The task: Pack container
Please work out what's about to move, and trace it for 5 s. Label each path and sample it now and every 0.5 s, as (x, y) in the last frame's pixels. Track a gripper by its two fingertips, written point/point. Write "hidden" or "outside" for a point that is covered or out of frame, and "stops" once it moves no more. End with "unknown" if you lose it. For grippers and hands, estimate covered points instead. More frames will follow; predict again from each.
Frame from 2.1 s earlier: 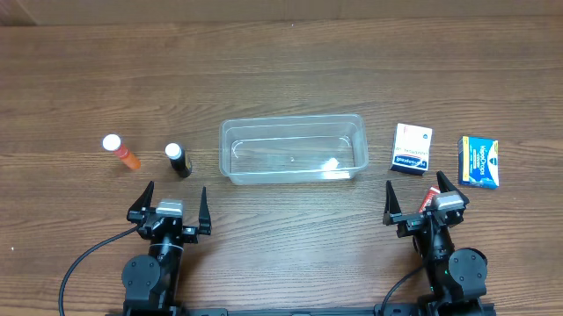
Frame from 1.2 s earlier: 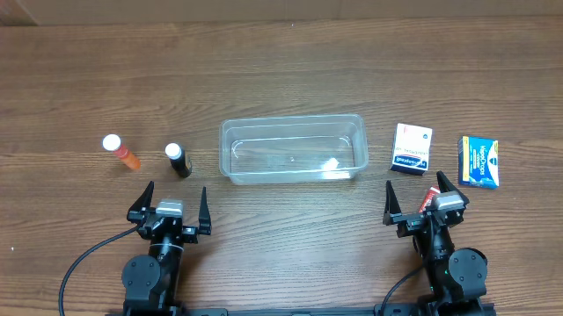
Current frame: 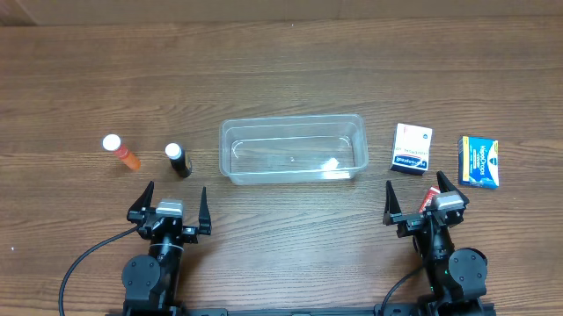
dark bottle with white cap: (179, 160) (179, 160) (179, 160) hidden (179, 160) (179, 160) (178, 153) (197, 143) (238, 140) (238, 143) (235, 146)
robot's left gripper: (154, 184)/(204, 189) (155, 184)/(205, 189) (114, 161)/(176, 160) (138, 142)/(194, 143) (142, 143)/(191, 136) (166, 153)/(190, 150) (173, 153)/(184, 151) (198, 110)/(210, 109) (236, 129)/(247, 128) (234, 129)/(247, 128) (226, 130)/(254, 127)
robot's right gripper: (387, 185)/(437, 175) (384, 185)/(431, 174) (389, 152)/(437, 150) (410, 128)/(458, 141) (419, 132)/(468, 147) (415, 137)/(461, 152) stops

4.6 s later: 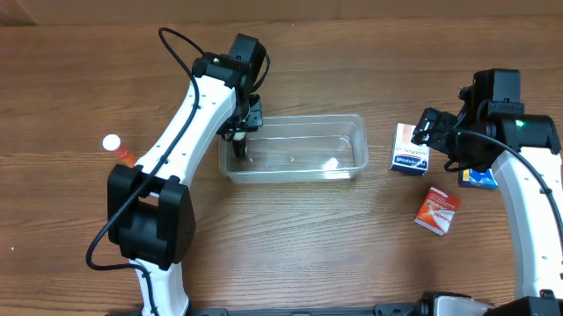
orange tube with white cap: (121, 152) (121, 152) (121, 152) (121, 152) (124, 153) (129, 156) (188, 144) (231, 157) stops
robot's left gripper: (232, 129)/(249, 128) (225, 129)/(255, 126) (120, 120)/(176, 101) (77, 157)/(122, 128) (110, 152)/(129, 141) (123, 154)/(129, 150) (196, 149)/(204, 147) (229, 152)/(236, 151) (228, 159)/(245, 157) (221, 140)/(251, 137) (106, 117)/(162, 94)
robot's right gripper: (415, 137)/(461, 153) (415, 137)/(461, 153) (415, 138)/(462, 153) (415, 138)/(462, 153) (415, 138)/(462, 153) (415, 138)/(462, 153) (415, 138)/(462, 153) (415, 137)/(462, 152) (415, 137)/(462, 152) (415, 139)/(462, 154) (435, 103)/(491, 115)

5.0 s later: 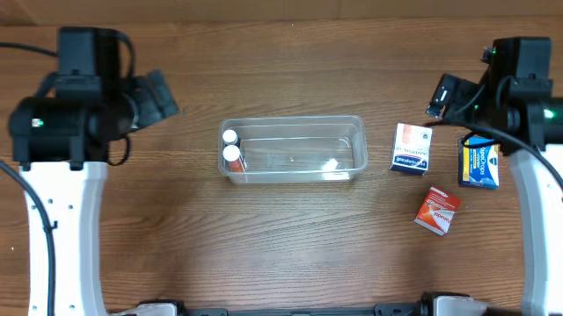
white and navy plaster box: (412, 148) (412, 148) (412, 148) (412, 149) (398, 141) (363, 118) (338, 146) (334, 153) stops
robot's left gripper: (106, 117)/(162, 94) (95, 119)/(150, 94) stops
robot's right gripper: (435, 103)/(491, 115) (403, 135)/(447, 143) (394, 146)/(436, 152) (391, 153)/(430, 160) (403, 151)/(425, 155) (350, 127)/(376, 124) (324, 158)/(348, 155) (318, 154)/(360, 148) (481, 78)/(542, 96) (461, 143)/(509, 151) (464, 156)/(509, 167)

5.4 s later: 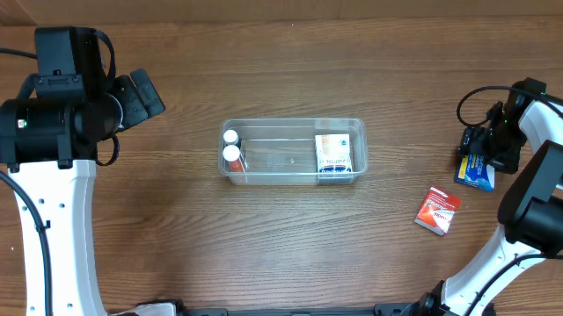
blue and yellow VapoDrops box: (476, 165) (472, 126) (329, 111) (311, 141) (301, 150) (292, 157) stops
robot's right gripper: (463, 160)/(497, 169) (460, 118)/(492, 126) (311, 119)/(342, 112) (291, 146)/(318, 143) (282, 152)/(308, 149) (277, 157)/(316, 151) (414, 111)/(465, 134) (436, 172)/(480, 202) (413, 196)/(453, 220) (411, 197)/(451, 220) (418, 194)/(461, 217)

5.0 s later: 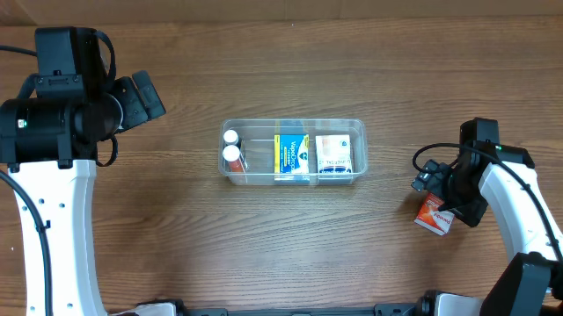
red Panadol box: (437, 210) (437, 210) (437, 209) (436, 200) (435, 167) (340, 137) (332, 149) (329, 152) stops
robot's left gripper: (92, 117)/(150, 95) (92, 117)/(150, 95) (92, 117)/(150, 96) (92, 118)/(150, 96) (92, 118)/(150, 96) (92, 118)/(150, 96) (92, 118)/(150, 96) (92, 119)/(150, 98) (117, 106)/(172, 96) (102, 125)/(165, 119) (109, 211)/(171, 202)
robot's right gripper: (418, 194)/(461, 217) (415, 199)/(455, 222) (414, 205)/(453, 226) (420, 205)/(448, 221) (422, 162)/(449, 174) (325, 145)/(353, 140) (316, 160)/(345, 155) (317, 132)/(359, 126) (385, 75)/(435, 80) (418, 89)/(476, 100) (419, 187)/(473, 198)

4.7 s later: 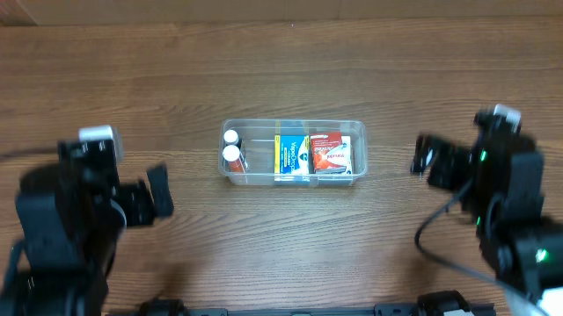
robot's left gripper: (99, 172)/(165, 166) (111, 215)/(172, 206) (111, 216)/(172, 206) (111, 216)/(172, 206) (111, 216)/(172, 206) (111, 216)/(172, 206) (111, 216)/(172, 206) (124, 219)/(180, 212) (136, 179)/(190, 180) (145, 185)/(196, 187) (145, 185)/(196, 187)
robot's right gripper: (419, 145)/(475, 156) (418, 187)/(472, 199) (418, 190)/(472, 200) (391, 190)/(440, 182) (390, 184)/(441, 175) stops

